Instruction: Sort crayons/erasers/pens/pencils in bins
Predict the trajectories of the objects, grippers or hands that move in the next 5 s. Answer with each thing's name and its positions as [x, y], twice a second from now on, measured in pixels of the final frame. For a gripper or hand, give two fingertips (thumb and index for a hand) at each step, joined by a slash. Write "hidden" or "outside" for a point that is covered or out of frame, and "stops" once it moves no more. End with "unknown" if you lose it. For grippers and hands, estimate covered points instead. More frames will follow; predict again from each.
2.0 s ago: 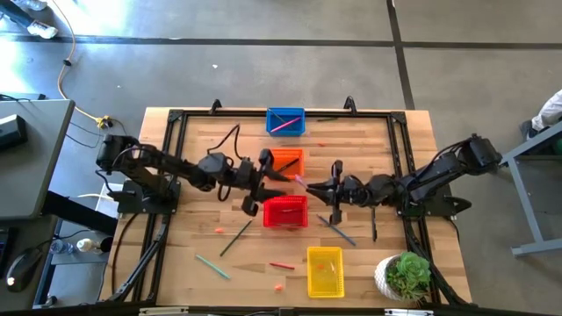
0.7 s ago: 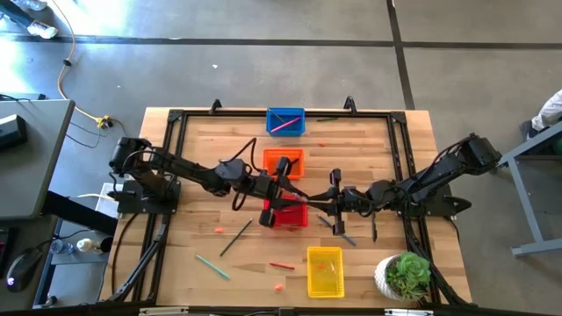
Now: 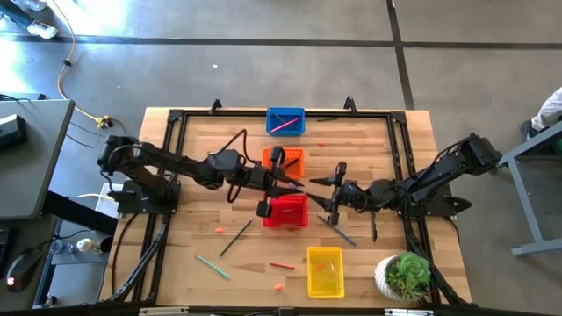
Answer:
pink pen: [302, 190] [290, 159] [283, 160] [283, 164] stops
robot's left gripper: [303, 188]/[303, 190] [291, 156]/[291, 158] [289, 152]/[289, 153] [289, 158]/[290, 160] [290, 156]/[291, 162] [295, 153]/[295, 153] [268, 179]/[268, 179] [253, 192]/[253, 192] [253, 193]/[253, 193] [253, 195]/[253, 195] [252, 205]/[252, 205]
robot's right gripper: [306, 193]/[309, 181] [306, 177]/[310, 169] [309, 171]/[310, 169] [309, 171]/[309, 171] [308, 173]/[308, 173] [310, 174]/[310, 174] [314, 177]/[314, 177] [328, 189]/[328, 189] [345, 205]/[345, 205] [341, 219]/[343, 215] [339, 228]/[343, 222]

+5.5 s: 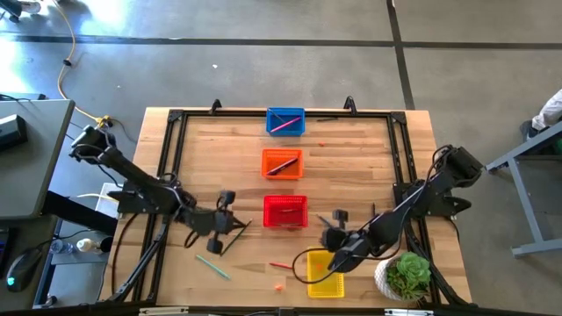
small orange eraser: hidden [219, 230] hidden hidden hidden [263, 255] [278, 251] [284, 248] stops
robot's left gripper: [245, 226]/[245, 226] [222, 224]/[222, 227] [216, 224]/[216, 233] [218, 229]/[218, 234] [228, 246]/[228, 246] [257, 254]/[257, 254] [276, 253]/[276, 253] [283, 249]/[283, 249] [283, 249]/[283, 249] [284, 248]/[283, 250] [282, 233]/[280, 241]
robot's right gripper: [321, 241]/[321, 240] [312, 248]/[312, 248] [314, 250]/[314, 250] [317, 253]/[317, 253] [315, 249]/[315, 249] [290, 246]/[290, 243] [286, 249]/[285, 241] [285, 253]/[284, 246] [284, 251]/[284, 247] [284, 249]/[284, 249] [289, 249]/[289, 249]

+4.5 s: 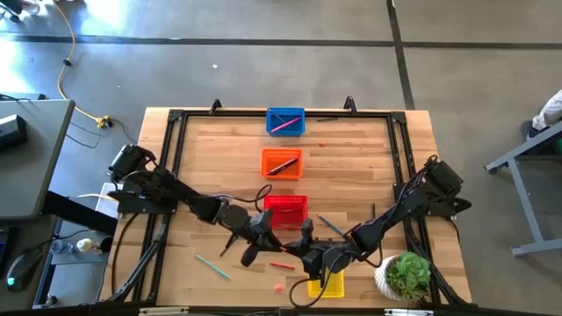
small orange eraser: [284, 249] [286, 249] hidden hidden hidden hidden hidden [325, 269] stops
robot's left gripper: [284, 248]/[283, 250] [282, 233]/[280, 241] [266, 219]/[266, 221] [259, 209]/[259, 209] stops
robot's right gripper: [284, 249]/[284, 249] [289, 249]/[289, 249] [319, 262]/[319, 261] [324, 257]/[324, 257] [326, 254]/[326, 254] [322, 262]/[322, 255] [339, 236]/[339, 236] [338, 223]/[340, 220] [332, 227]/[335, 221] [337, 223]/[340, 218] [340, 218]/[340, 218]

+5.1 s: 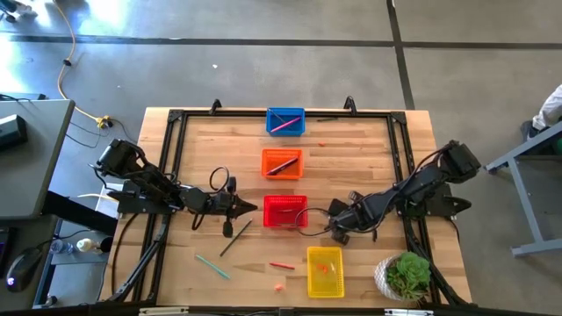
blue-gray pencil: hidden hidden [326, 205] [308, 163] [288, 117] stops
human hand: outside outside outside outside [313, 314]/[313, 308] [304, 296]/[305, 288] [307, 290]/[306, 282] [307, 289]/[307, 280] [304, 301]/[311, 292] outside outside
robot's left gripper: [257, 208]/[257, 208] [257, 209]/[257, 209] [266, 214]/[265, 217] [261, 207]/[261, 207] [261, 206]/[261, 206] [261, 204]/[261, 204] [261, 201]/[261, 201] [261, 201]/[261, 201] [261, 201]/[261, 201] [261, 204]/[261, 204] [256, 224]/[256, 225]
robot's right gripper: [339, 218]/[339, 218] [334, 212]/[334, 212] [321, 204]/[321, 204] [299, 160]/[299, 160] [281, 117]/[281, 117] [274, 111]/[274, 111] [280, 118]/[280, 118] [280, 120]/[280, 117] [283, 118]/[283, 115] [290, 131]/[290, 131] [304, 162]/[304, 162]

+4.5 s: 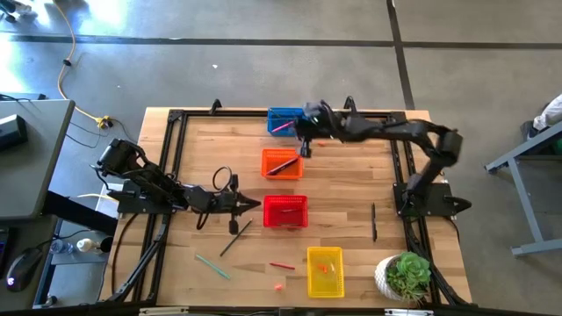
teal pen: [212, 267] [212, 267] [212, 267] hidden hidden hidden [234, 253] [234, 252] hidden hidden hidden
robot's left gripper: [261, 204]/[261, 204] [256, 224]/[256, 225] [233, 257]/[233, 257] [222, 273]/[219, 279] [224, 269]/[221, 275] [222, 270]/[222, 271] [236, 253]/[236, 253] [238, 248]/[237, 252] [238, 249]/[237, 256] [233, 249]/[233, 253] [234, 251]/[234, 252]
robot's right gripper: [290, 131]/[290, 131] [304, 162]/[304, 162] [305, 177]/[305, 177] [306, 183]/[306, 183] [307, 191]/[307, 191] stops

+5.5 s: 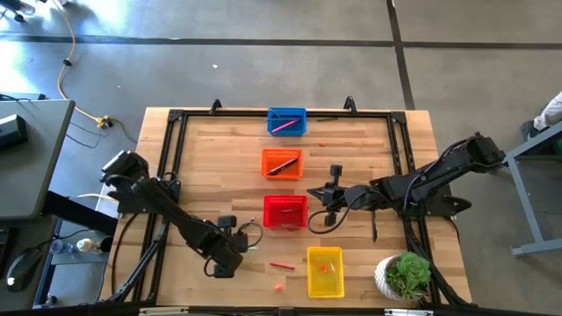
teal pen: [238, 250] [251, 212] [280, 162] [284, 159] [283, 159] [282, 163] stops
robot's left gripper: [237, 249]/[237, 249] [252, 207]/[253, 208] [281, 161]/[281, 161] [286, 157]/[286, 157] [286, 154]/[288, 158] [288, 163]/[289, 165] [271, 179]/[271, 179] [261, 186]/[261, 186] [260, 186]/[260, 186] [261, 186]/[261, 186] [260, 191]/[260, 191]
robot's right gripper: [307, 191]/[307, 191] [307, 191]/[307, 191] [307, 191]/[307, 191] [307, 191]/[307, 191] [307, 191]/[307, 191] [308, 192]/[308, 192] [312, 197]/[312, 197] [340, 183]/[340, 183] [323, 177]/[323, 177] [326, 148]/[326, 148] [320, 136]/[320, 136]

